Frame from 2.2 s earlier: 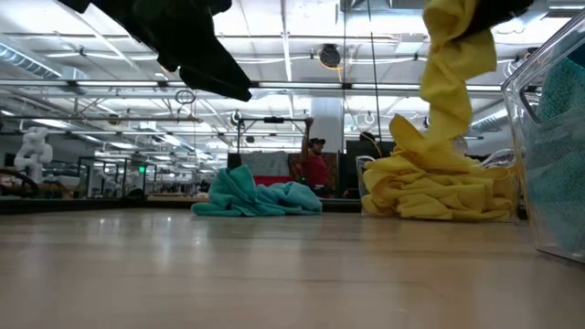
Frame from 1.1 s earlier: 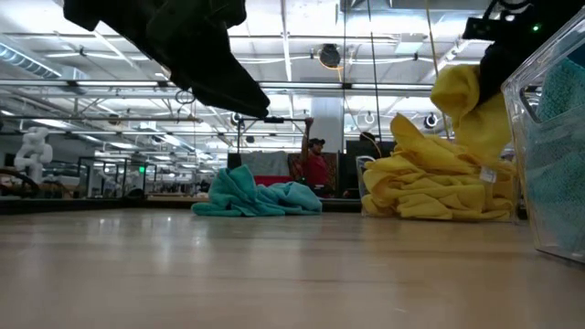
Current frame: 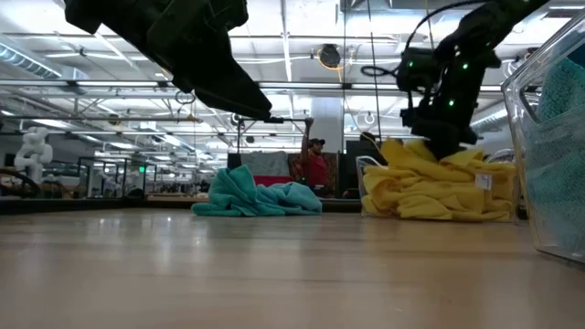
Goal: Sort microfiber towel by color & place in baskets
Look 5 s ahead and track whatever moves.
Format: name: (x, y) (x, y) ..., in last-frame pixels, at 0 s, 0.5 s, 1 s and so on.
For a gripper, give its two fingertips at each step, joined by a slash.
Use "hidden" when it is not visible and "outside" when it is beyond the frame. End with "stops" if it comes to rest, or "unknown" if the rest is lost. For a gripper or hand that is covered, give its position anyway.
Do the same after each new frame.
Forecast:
yellow microfiber towel: (448, 161) (437, 170) (445, 156) (452, 142) (452, 142) (451, 148) (449, 153) (448, 157) (450, 153) (452, 148) (452, 148)
left gripper: (268, 118)/(270, 105) (268, 118)/(270, 105) (269, 118)/(270, 105) (270, 117)/(271, 104) (272, 112)/(274, 99) (273, 114)/(276, 101) (274, 116)/(277, 104) (275, 119)/(277, 108) (278, 124)/(275, 118) (281, 130)/(272, 128) (249, 165)/(239, 162)
right gripper: (439, 166)/(434, 164) (420, 174)/(414, 170) (446, 161)/(438, 158) (463, 140)/(489, 133) (464, 120)/(457, 111) (455, 136)/(448, 129) (445, 152)/(439, 147) (438, 159)/(432, 155) (441, 130)/(436, 122) (443, 100)/(440, 90) (440, 64)/(437, 57)

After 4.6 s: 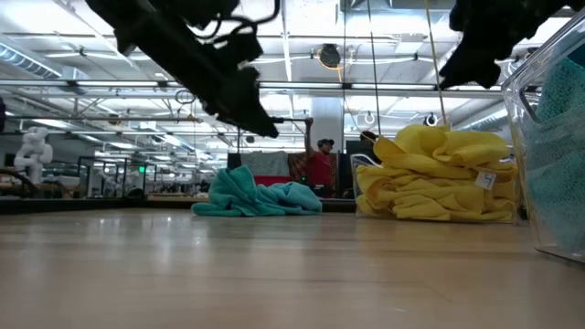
teal microfiber towel: (238, 196) (238, 196) (237, 202) (257, 177) (280, 145) (324, 69) (382, 13) (405, 11) (405, 5) (432, 2) (540, 10)
left gripper: (277, 136)/(266, 134) (242, 172)/(232, 169) (234, 195)/(225, 193) (258, 148)/(251, 146) (283, 95)/(279, 94) (310, 26)/(305, 25) outside outside outside outside outside
right gripper: (441, 89)/(439, 75) (440, 58)/(437, 53) (440, 55)/(436, 51) (440, 55)/(437, 52) (441, 53)/(438, 49) (437, 33)/(434, 29) (417, 11)/(413, 4) outside outside outside outside

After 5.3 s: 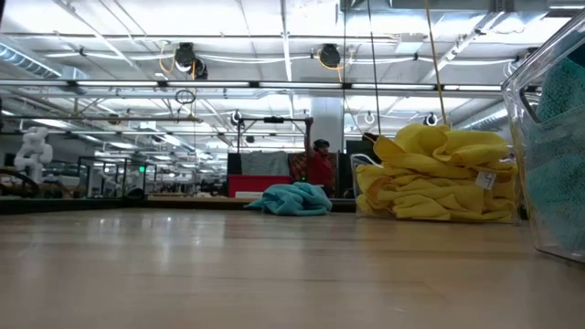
teal microfiber towel: (576, 23) (574, 48) (572, 73) (570, 81) (569, 85) stops
left gripper: outside outside outside outside outside outside (349, 19)/(346, 3) (348, 29)/(346, 10) (349, 37)/(348, 17) (352, 50)/(352, 33) (355, 72)/(357, 59)

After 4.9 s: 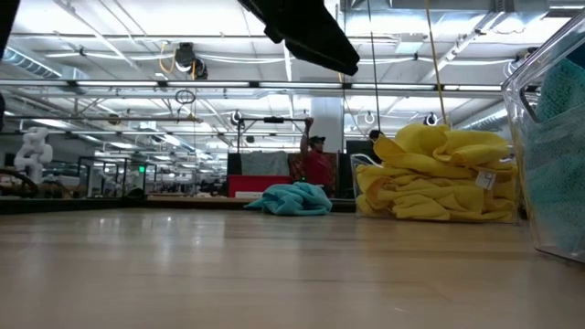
teal microfiber towel: (569, 87) (565, 90) (562, 93) stops
light blue microfiber towel: (292, 200) (292, 200) (292, 200) (292, 200) (292, 200) (292, 200) (292, 200) (291, 202) (289, 201) (311, 139) (334, 77)
left gripper: (355, 72)/(357, 59) (355, 72)/(357, 58) (355, 71)/(357, 57) (352, 74)/(353, 57) (340, 95)/(335, 71) (322, 130)/(316, 124) (302, 189)/(293, 186) (299, 206)/(282, 202) (289, 207)/(284, 204) (304, 127)/(299, 125) (319, 48)/(314, 46)

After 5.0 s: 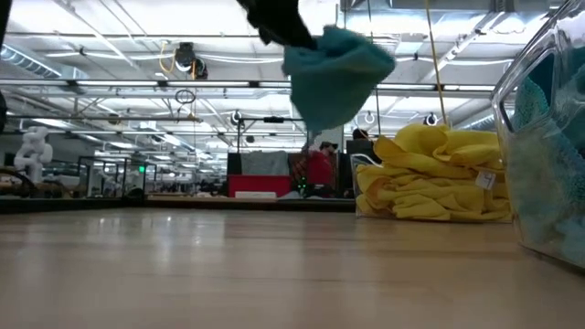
teal microfiber towel: (559, 96) (559, 96) (559, 96) (559, 96) (559, 96) (559, 96) (559, 97) (558, 105) (558, 113) (561, 103) (564, 96)
light blue microfiber towel: (334, 77) (379, 18) (353, 14) (362, 16) (379, 8) (447, 7) (563, 20) (564, 49) (566, 78) (571, 61) (574, 46)
clear basket of blue towels: (547, 143) (547, 143) (547, 143) (547, 143) (547, 143) (547, 143) (547, 143) (548, 143) (549, 143) (554, 146) (558, 148)
left gripper: (319, 48)/(314, 46) outside outside outside outside outside outside outside outside outside (331, 6)/(334, 0)

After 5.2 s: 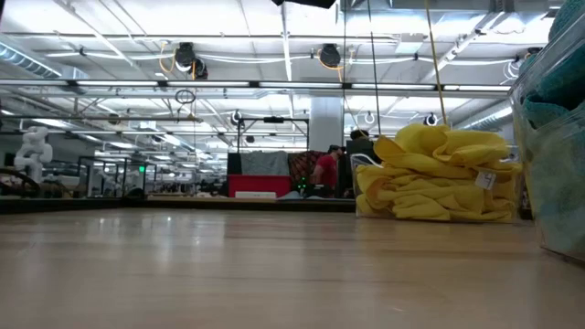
left gripper: (331, 6)/(334, 0) outside outside outside (169, 14)/(150, 2) (148, 36)/(131, 11) (149, 43)/(131, 18) (149, 58)/(128, 33) (147, 80)/(125, 55) (150, 85)/(133, 59) (154, 90)/(140, 64)

